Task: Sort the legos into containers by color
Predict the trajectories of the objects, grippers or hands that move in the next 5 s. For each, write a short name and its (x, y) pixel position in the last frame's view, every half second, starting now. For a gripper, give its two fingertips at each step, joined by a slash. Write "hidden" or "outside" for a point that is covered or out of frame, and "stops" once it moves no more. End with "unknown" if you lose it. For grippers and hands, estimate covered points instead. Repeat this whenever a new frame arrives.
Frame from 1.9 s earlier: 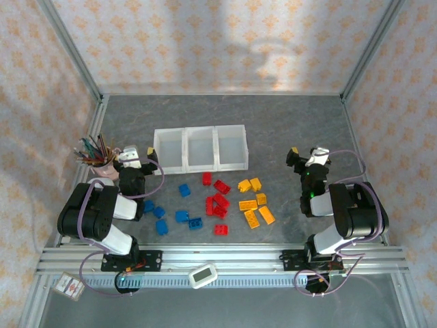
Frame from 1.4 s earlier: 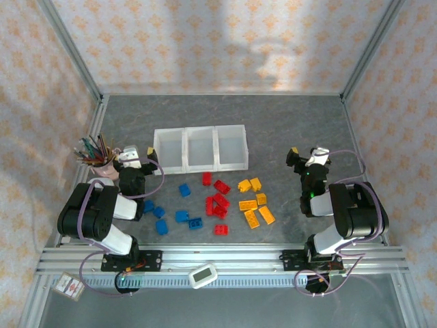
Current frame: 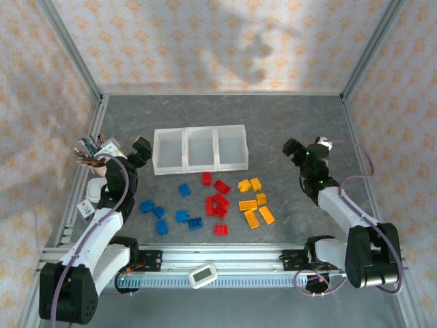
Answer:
blue lego brick: (184, 190) (184, 190) (184, 190) hidden hidden hidden hidden hidden (167, 155) hidden (167, 155)
robot's left gripper: (121, 151)/(140, 138) (160, 173)/(181, 163) (175, 184)/(197, 177) (176, 189)/(193, 184) (180, 189)/(188, 187) (177, 183)/(184, 181) (161, 152)/(168, 149) (163, 143)/(170, 141) (164, 143)/(175, 140) (156, 153)/(171, 147) (152, 195)/(171, 185)
robot's right gripper: (291, 143)/(309, 156) (253, 159)/(273, 164) (233, 177)/(253, 177) (230, 175)/(251, 175) (229, 176)/(250, 176) (225, 171)/(245, 170) (220, 165)/(240, 164) (214, 159)/(235, 159) (211, 154)/(232, 154) (212, 164)/(232, 160) (199, 190)/(218, 181)

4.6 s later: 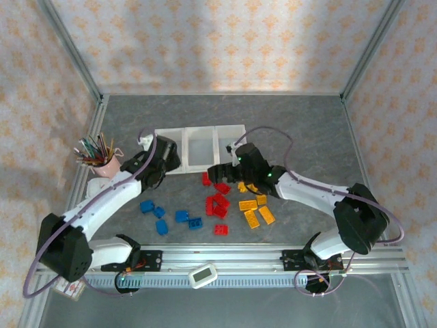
robot's left gripper: (155, 162)/(172, 156) (151, 202)/(169, 191) (146, 214)/(163, 201) (142, 205)/(157, 191) (145, 197)/(158, 188) (147, 199)/(154, 195) (153, 172)/(160, 169) (172, 146)/(179, 144) (174, 139)/(180, 137) (168, 138)/(174, 136) (166, 141)/(179, 137)
robot's right gripper: (210, 172)/(230, 167) (200, 191)/(219, 182) (201, 194)/(220, 185) (200, 192)/(219, 183) (199, 191)/(218, 182) (197, 188)/(216, 180) (200, 177)/(220, 170) (207, 167)/(227, 164) (209, 165)/(230, 162) stops

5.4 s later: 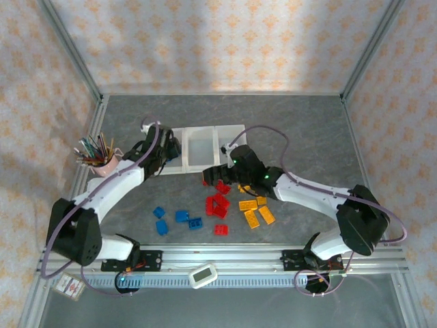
blue lego brick: (158, 213) (158, 213) hidden hidden hidden hidden hidden hidden (178, 162) stops
robot's left gripper: (160, 149)/(174, 144) (154, 195)/(170, 189) (145, 213)/(161, 204) (154, 212)/(166, 205) (155, 211)/(162, 208) (158, 196)/(164, 192) (157, 157)/(163, 154) (159, 147)/(169, 143) (160, 146)/(172, 140) (160, 179)/(173, 174) (160, 211)/(177, 205)
robot's right gripper: (206, 173)/(227, 167) (201, 195)/(221, 186) (200, 197)/(220, 188) (200, 198)/(220, 188) (200, 198)/(220, 189) (201, 187)/(221, 180) (206, 173)/(227, 169) (207, 168)/(228, 165) (207, 167)/(228, 161) (201, 184)/(221, 175) (204, 200)/(223, 191)

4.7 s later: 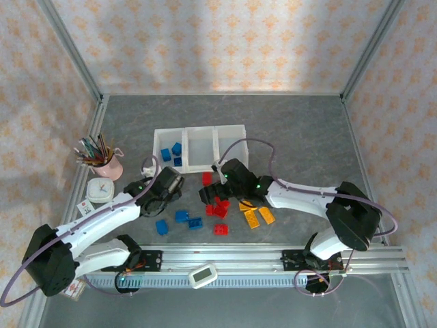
blue lego brick: (161, 227) (161, 227) (164, 227) (167, 226) (167, 226) hidden hidden hidden (170, 145) stops
robot's left gripper: (159, 194)/(173, 188) (157, 216)/(176, 210) (153, 226)/(171, 219) (162, 222)/(170, 218) (159, 220)/(165, 216) (150, 176)/(156, 172) (155, 141)/(163, 137) (158, 141)/(170, 136) (164, 184)/(181, 180) (169, 212)/(189, 208) (174, 214)/(190, 212)
robot's right gripper: (202, 193)/(222, 183) (203, 200)/(222, 191) (203, 199)/(222, 190) (203, 199)/(222, 191) (199, 195)/(218, 186) (206, 180)/(226, 175) (209, 166)/(230, 163) (208, 166)/(229, 161) (207, 194)/(227, 185) (210, 198)/(229, 189) (208, 196)/(228, 189)

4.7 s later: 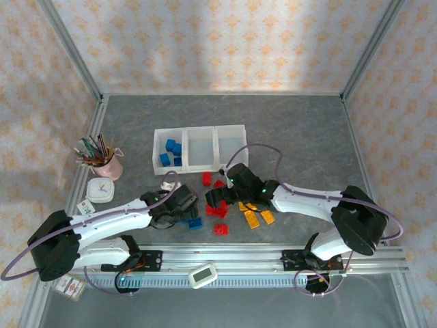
blue lego brick: (182, 216) hidden hidden hidden hidden (166, 153) hidden hidden (166, 154) stops
robot's left gripper: (172, 213)/(192, 209) (174, 215)/(188, 213) (173, 207)/(183, 205) (161, 159)/(170, 155) (162, 140)/(170, 137) (160, 136)/(173, 131) (162, 150)/(179, 144) (175, 204)/(195, 200) (183, 219)/(202, 216) (187, 223)/(202, 220) (187, 220)/(198, 218)
robot's right gripper: (209, 197)/(229, 189) (208, 196)/(228, 189) (207, 192)/(227, 185) (208, 170)/(228, 167) (206, 166)/(227, 163) (205, 164)/(225, 160) (210, 171)/(230, 166) (219, 199)/(238, 192) stops

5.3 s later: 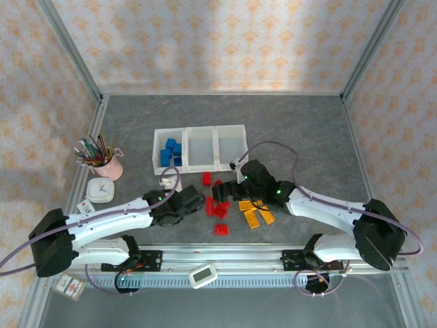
red lego brick: (209, 206) (209, 206) (209, 206) (209, 206) (209, 206) (209, 206) (208, 206) (208, 206) hidden hidden (203, 148)
robot's left gripper: (179, 204)/(190, 200) (156, 159)/(165, 154) (161, 142)/(173, 137) (159, 143)/(174, 137) (171, 167)/(189, 162) (193, 195)/(210, 193) (202, 203)/(213, 201) (203, 203)/(208, 202) (198, 171)/(202, 170) (197, 140)/(201, 139) (194, 139)/(205, 138)
robot's right gripper: (214, 190)/(233, 184) (205, 173)/(225, 169) (203, 166)/(223, 164) (203, 166)/(224, 162) (217, 175)/(238, 172) (228, 185)/(249, 183) (228, 185)/(248, 184) (227, 185)/(248, 184) (221, 171)/(241, 170) (225, 159)/(245, 161) (223, 156)/(243, 157)

